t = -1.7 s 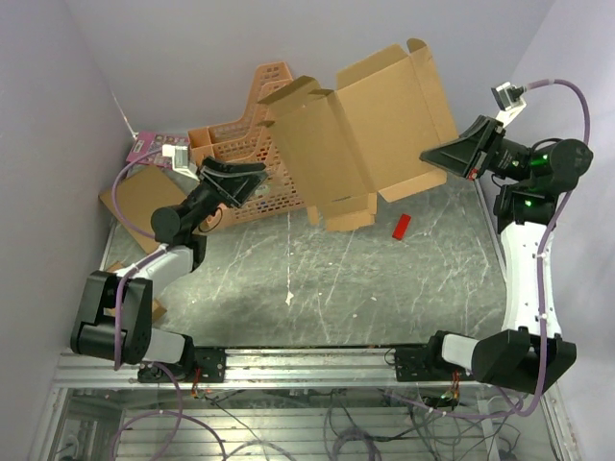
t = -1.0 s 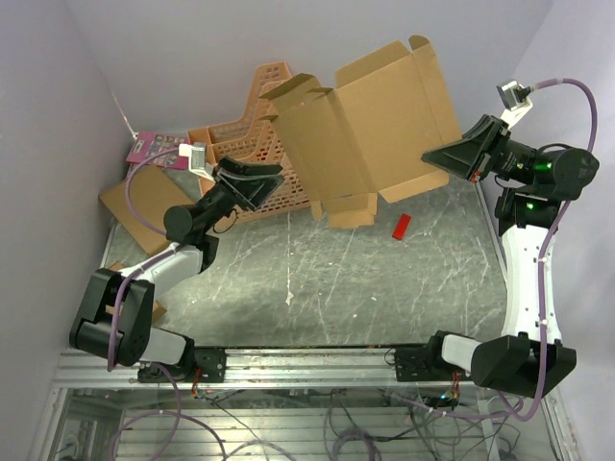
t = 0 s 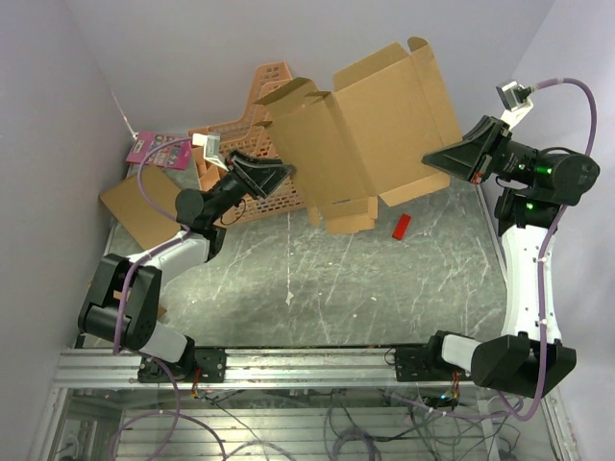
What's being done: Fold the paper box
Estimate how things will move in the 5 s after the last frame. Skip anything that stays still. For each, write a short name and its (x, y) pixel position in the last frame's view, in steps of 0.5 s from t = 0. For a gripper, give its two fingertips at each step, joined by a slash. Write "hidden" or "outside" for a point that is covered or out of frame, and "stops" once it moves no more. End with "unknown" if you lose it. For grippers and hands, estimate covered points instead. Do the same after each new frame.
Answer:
unfolded brown cardboard box: (359, 135) (365, 135) (370, 135) (380, 118) (382, 144) (375, 156) (375, 158) (375, 160) (378, 155) (380, 150) (385, 142)
robot's left gripper: (291, 163)/(294, 168) (295, 165)/(295, 165) (309, 157)/(309, 157) (261, 183)/(282, 191) (230, 147)/(257, 162) (261, 129)/(276, 147) (270, 126)/(275, 135) (288, 134)/(292, 152) (294, 134)/(299, 155) (289, 118)/(299, 146) (286, 105)/(296, 138)
robot's right gripper: (423, 155)/(423, 155) (422, 156)/(422, 155) (419, 157)/(419, 157) (437, 137)/(437, 136) (440, 158)/(441, 157) (434, 167)/(434, 166) (431, 172)/(432, 171) (429, 173)/(430, 172) stops

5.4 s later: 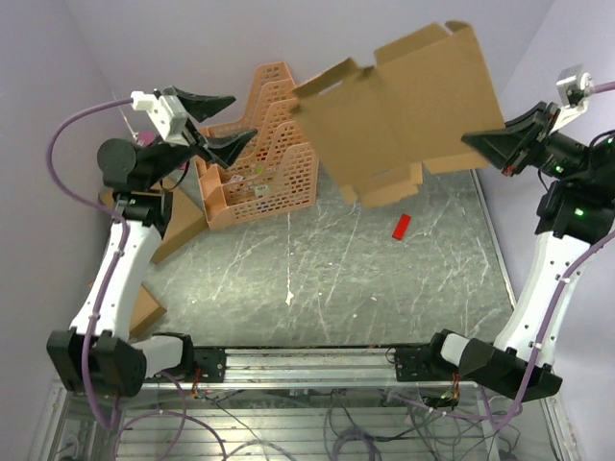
unfolded brown cardboard box: (398, 114) (411, 131) (378, 166) (361, 182) (361, 181) (360, 182) (357, 185) (357, 184) (359, 181) (360, 179) (365, 173)
robot's left gripper: (236, 101)/(256, 130) (227, 113)/(248, 140) (277, 133)/(286, 163) (272, 131)/(278, 161) (274, 145)/(278, 173) (285, 145)/(288, 169) (262, 146)/(261, 178) (270, 147)/(267, 160) (291, 162)/(285, 178) (293, 162)/(287, 182) (293, 135)/(297, 160)
robot's right gripper: (464, 134)/(465, 133) (464, 153)/(465, 152) (435, 185)/(436, 183) (424, 192)/(425, 191) (420, 194)/(421, 192) (417, 194)/(418, 193) (418, 191)/(418, 189) stops

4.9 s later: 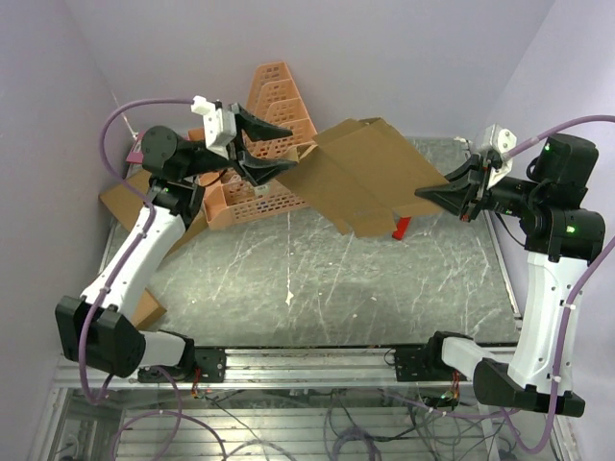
unfolded brown cardboard box: (361, 176) (376, 165) (361, 173) (354, 170) (348, 163) (346, 159) (346, 161) (348, 168) (344, 221) (333, 245) (324, 263)
robot's left gripper: (291, 135)/(296, 163) (298, 147)/(301, 163) (249, 138)/(263, 162) (234, 194)/(245, 200) (247, 195)/(254, 205) (253, 193)/(264, 195) (270, 191)/(276, 193) (280, 197)/(280, 197) (291, 236)/(291, 236) (284, 263)/(284, 263) (272, 281)/(272, 281)
robot's right gripper: (415, 190)/(416, 188) (415, 191)/(415, 189) (420, 182)/(421, 181) (418, 173)/(418, 172) (412, 173)/(412, 172) (413, 172)/(413, 171) (412, 173)/(412, 172) (411, 178)/(411, 177) (390, 232)/(391, 231) (377, 243)/(377, 242) (360, 270)/(360, 270)

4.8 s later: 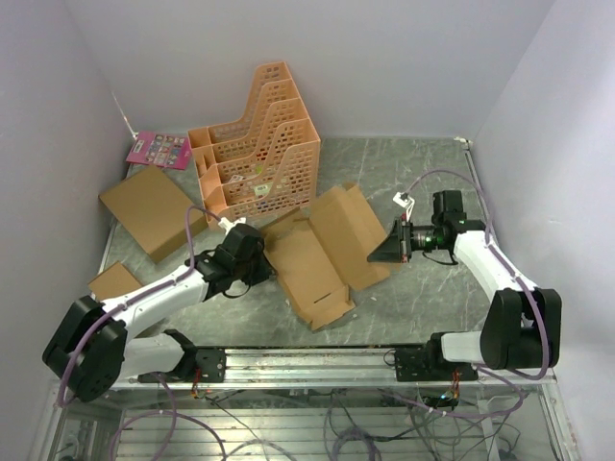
unfolded brown cardboard box: (327, 255) (321, 272) (321, 275) (320, 276) (320, 276) (318, 277) (318, 275) (320, 268) (323, 253) (328, 225) (325, 240)
robot's left gripper: (276, 274)/(276, 274) (272, 286)/(272, 286) (270, 288)/(270, 288) (270, 288)/(270, 288) (269, 288)/(269, 288) (268, 288)/(269, 288) (263, 282)/(269, 280) (258, 279)/(273, 274) (252, 264)/(269, 261) (240, 213)/(257, 214) (241, 233)/(256, 236)
robot's right gripper: (367, 258)/(367, 258) (354, 272)/(354, 272) (353, 272)/(353, 272) (355, 274)/(356, 274) (353, 273)/(354, 274) (351, 277)/(351, 277) (353, 276)/(354, 276) (358, 269)/(358, 269) (365, 251)/(365, 251) (373, 214)/(374, 213) (365, 216)/(365, 214)

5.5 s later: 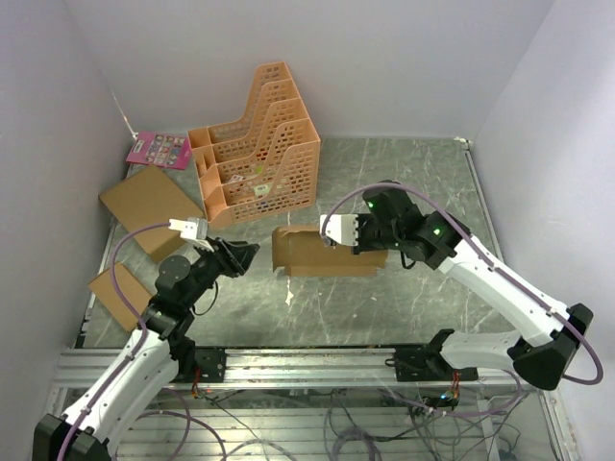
unfolded brown cardboard box: (328, 252) (326, 259) (323, 264) (323, 266) (327, 266) (328, 267) (330, 267) (333, 267) (335, 266) (338, 263) (340, 261)
robot's left gripper: (246, 243)/(256, 244) (251, 248)/(260, 248) (255, 251)/(264, 252) (258, 256)/(266, 258) (256, 260)/(265, 264) (262, 261)/(271, 264) (275, 260)/(283, 266) (280, 264)/(289, 272) (285, 264)/(295, 274) stops
robot's right gripper: (361, 229)/(361, 228) (367, 245)/(367, 243) (365, 255)/(365, 254) (365, 253)/(364, 252) (368, 252)/(368, 251) (369, 253)/(369, 251) (369, 255)/(369, 254) stops

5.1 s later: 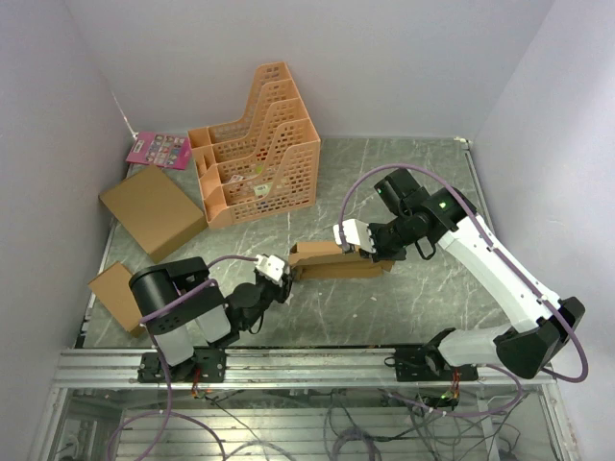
unfolded brown cardboard box: (340, 260) (341, 259) (343, 257) (341, 255) (336, 252) (331, 249) (328, 244) (325, 236) (324, 231) (331, 248) (328, 256)
robot's left gripper: (288, 264)/(298, 270) (287, 261)/(300, 269) (290, 256)/(302, 266) (288, 251)/(301, 262) (291, 245)/(304, 255) (290, 245)/(297, 250) (284, 242)/(294, 248) (281, 238)/(286, 240) (278, 238)/(282, 240) (288, 246)/(291, 247) (286, 255)/(290, 257)
robot's right gripper: (371, 260)/(371, 259) (374, 257)/(374, 256) (373, 254)/(373, 253) (372, 255)/(371, 254) (368, 257)/(368, 256) (364, 254)/(363, 253) (357, 248)/(357, 247) (350, 234)/(350, 233) (349, 225)/(350, 224) (355, 236)/(355, 235) (351, 246)/(352, 246)

